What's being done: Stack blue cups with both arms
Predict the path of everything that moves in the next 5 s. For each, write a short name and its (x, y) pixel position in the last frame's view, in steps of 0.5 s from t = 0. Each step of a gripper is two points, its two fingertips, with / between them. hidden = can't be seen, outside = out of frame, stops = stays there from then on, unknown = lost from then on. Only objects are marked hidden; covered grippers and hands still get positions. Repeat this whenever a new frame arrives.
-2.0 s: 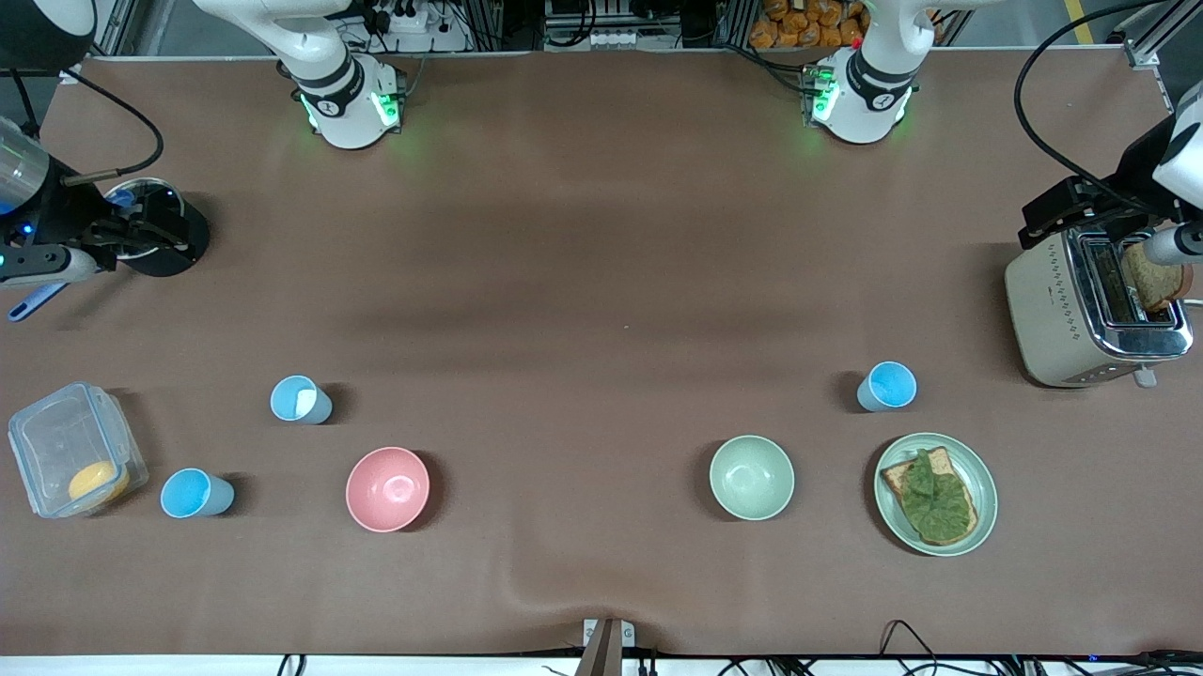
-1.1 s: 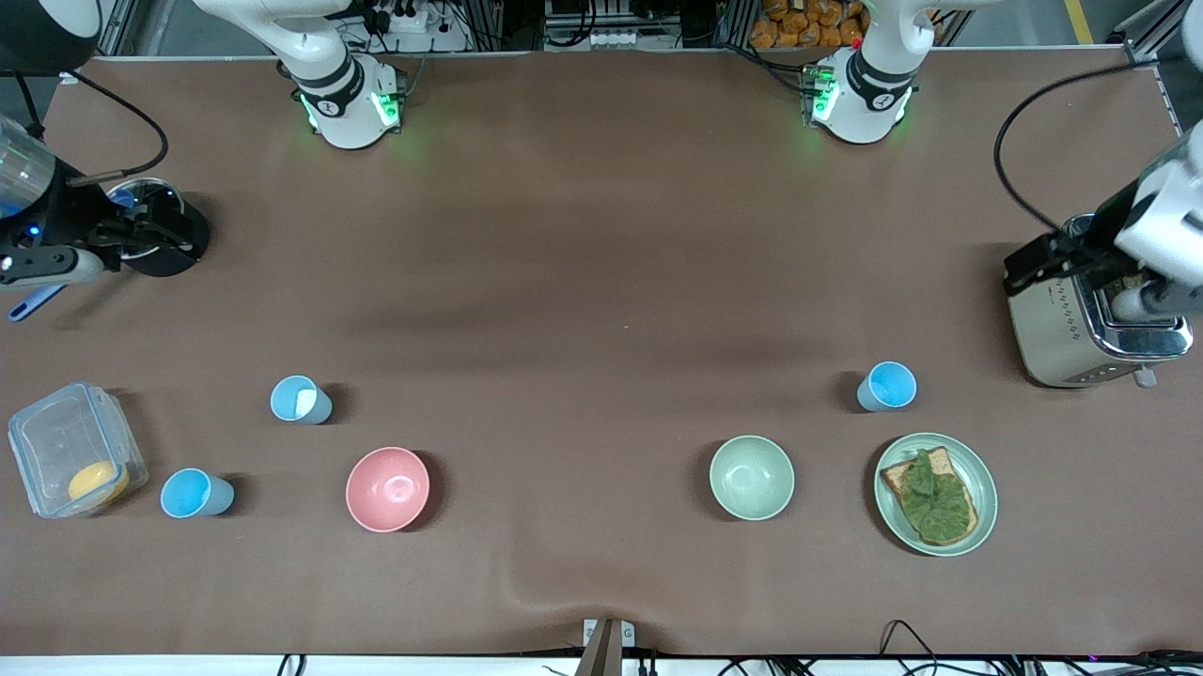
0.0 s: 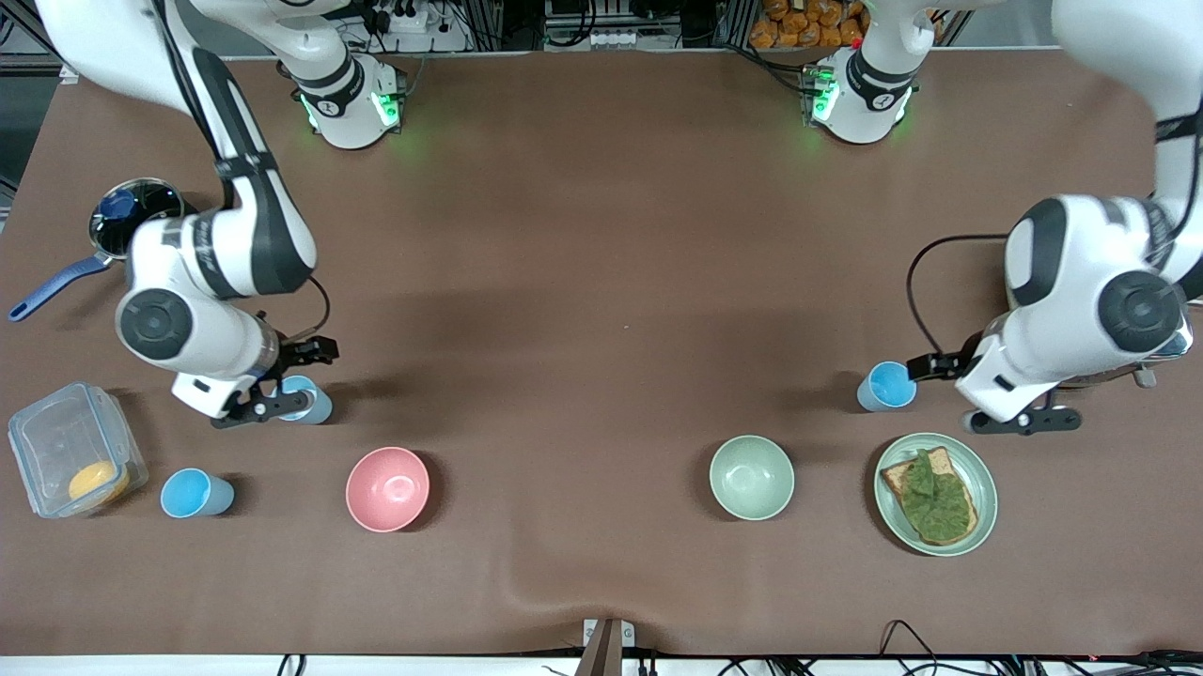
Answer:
pale blue cup: (301, 400) (301, 400) (303, 401) (323, 399) (385, 383) (509, 340) (554, 332) (561, 327) (569, 323) stops
bright blue cup: (887, 387) (887, 387) (887, 387) (884, 387) (880, 386) (882, 386) (879, 387) (840, 375) (802, 363) (717, 324) (619, 281)
robot's left gripper: (918, 376)/(979, 373) (903, 383)/(957, 379) (889, 383)/(941, 380) (872, 387)/(922, 385) (864, 387)/(914, 385) (879, 387)/(901, 385) (894, 394)/(897, 393) (890, 397)/(892, 397) (833, 377)/(835, 377) (739, 340)/(742, 340) (620, 278)/(622, 278)
robot's right gripper: (270, 370)/(326, 357) (291, 395)/(342, 382) (317, 392)/(336, 387) (318, 400)/(320, 400) (405, 364)/(407, 364) (523, 328)/(525, 328) (573, 322)/(575, 322) (577, 321)/(590, 325) (545, 324)/(592, 339) (398, 365)/(456, 367) (267, 398)/(328, 386)

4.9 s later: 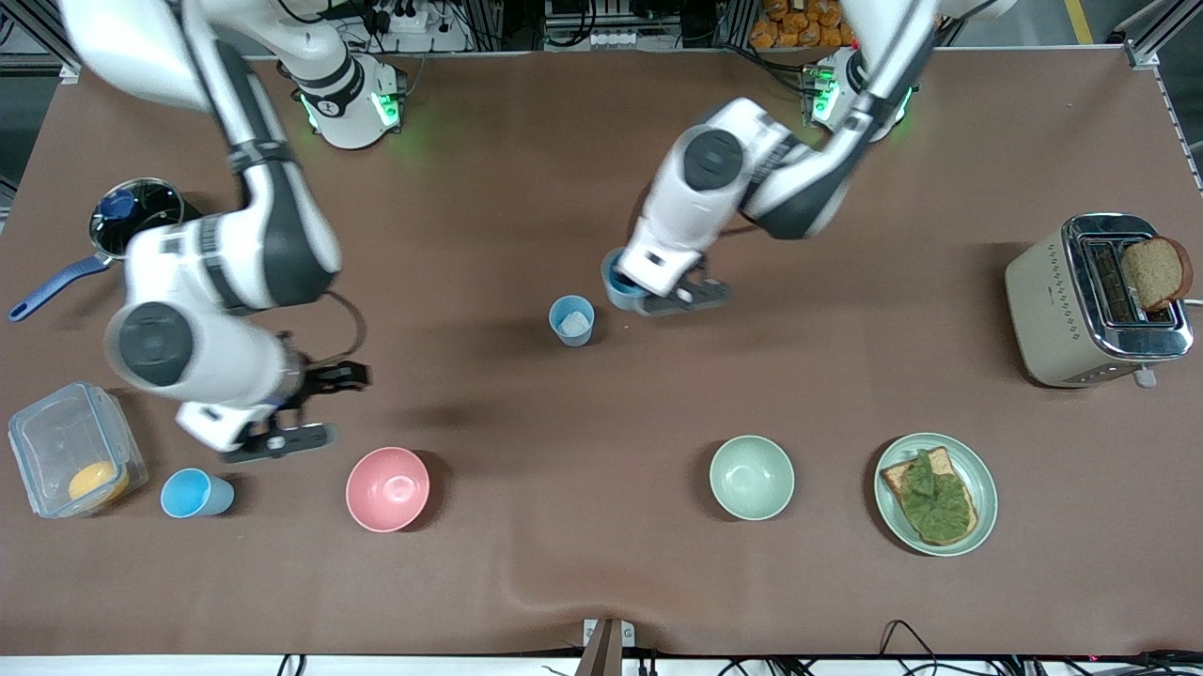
bright blue cup: (626, 278) (589, 294) (572, 300) (570, 306) stops
robot's left gripper: (640, 286)/(642, 286) (602, 296)/(604, 295) (590, 305)/(593, 304) (589, 304)/(591, 304) (580, 309)/(601, 304) (560, 313)/(611, 304) (619, 333)/(672, 316) (785, 374)/(843, 353) (880, 336)/(948, 323) (969, 266)/(1044, 256) (982, 242)/(1062, 240)
robot's right gripper: (293, 396)/(354, 385) (212, 358)/(275, 345) (145, 315)/(215, 303) (129, 313)/(202, 301) (112, 316)/(186, 306) stops

